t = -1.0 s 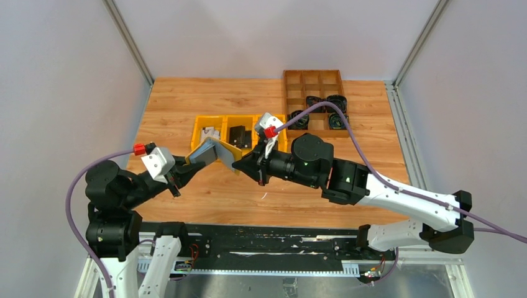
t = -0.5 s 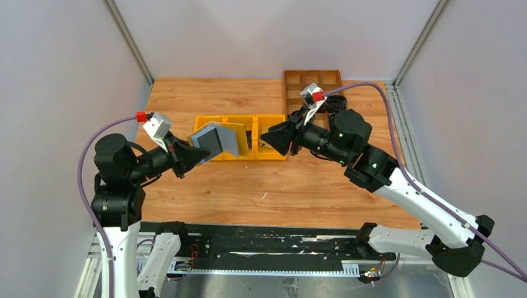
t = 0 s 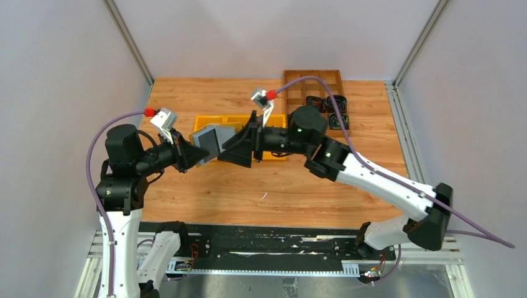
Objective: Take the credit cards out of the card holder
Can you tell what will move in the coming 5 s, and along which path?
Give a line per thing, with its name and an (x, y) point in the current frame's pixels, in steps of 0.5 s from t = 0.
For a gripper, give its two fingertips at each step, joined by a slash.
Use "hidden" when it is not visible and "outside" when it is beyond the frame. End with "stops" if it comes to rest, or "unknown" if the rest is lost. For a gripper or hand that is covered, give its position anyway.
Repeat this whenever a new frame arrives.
grey and yellow card holder: (216, 142) (224, 147) (225, 149) (225, 156) (226, 157) (226, 153) (226, 151) (220, 151) (218, 159) (221, 168) (231, 180)
black credit card: (208, 143) (215, 151) (216, 154) (219, 160) (227, 159) (230, 155) (240, 148) (266, 127) (248, 127) (238, 132) (237, 137)
robot's left gripper: (208, 151)/(209, 151) (215, 159)/(215, 160) (216, 162)/(216, 162) (218, 163)/(219, 168) (219, 164)/(219, 165) (219, 160)/(219, 161) (218, 158)/(218, 159) (211, 157)/(212, 158) (208, 166)/(209, 167) (209, 171)/(210, 173) (223, 180)/(223, 182)
robot's right gripper: (217, 156)/(221, 147) (225, 156)/(230, 149) (223, 153)/(223, 152) (227, 157)/(227, 157) (238, 155)/(238, 155) (237, 158)/(235, 154) (240, 150)/(240, 150) (269, 128)/(269, 128) (248, 125)/(248, 125) (241, 129)/(241, 129) (233, 123)/(247, 124)

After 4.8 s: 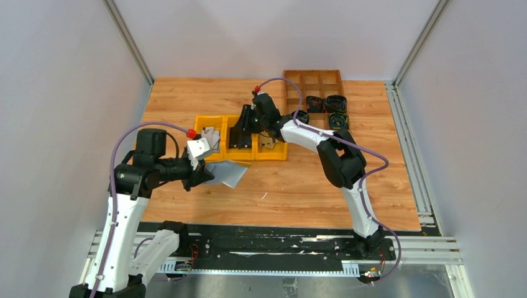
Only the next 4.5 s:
grey and yellow card holder: (225, 173) (238, 188) (244, 184) (245, 195) (245, 204) hidden (242, 199) stops
robot's left gripper: (215, 175)/(215, 176) (231, 184)/(231, 185) (241, 175)/(241, 176) (244, 183)/(243, 196) (243, 200)/(242, 208) (242, 171)/(244, 195) (186, 127)/(204, 144) (178, 151)/(197, 151) (191, 147)/(212, 151) (182, 139)/(204, 141)
robot's right gripper: (235, 127)/(242, 128) (248, 116)/(264, 116) (289, 130)/(307, 131) (292, 135)/(310, 136) (294, 141)/(312, 142) (313, 135)/(334, 138) (351, 141)/(375, 148) (365, 155)/(387, 164) (351, 157)/(374, 159) (352, 148)/(375, 151)

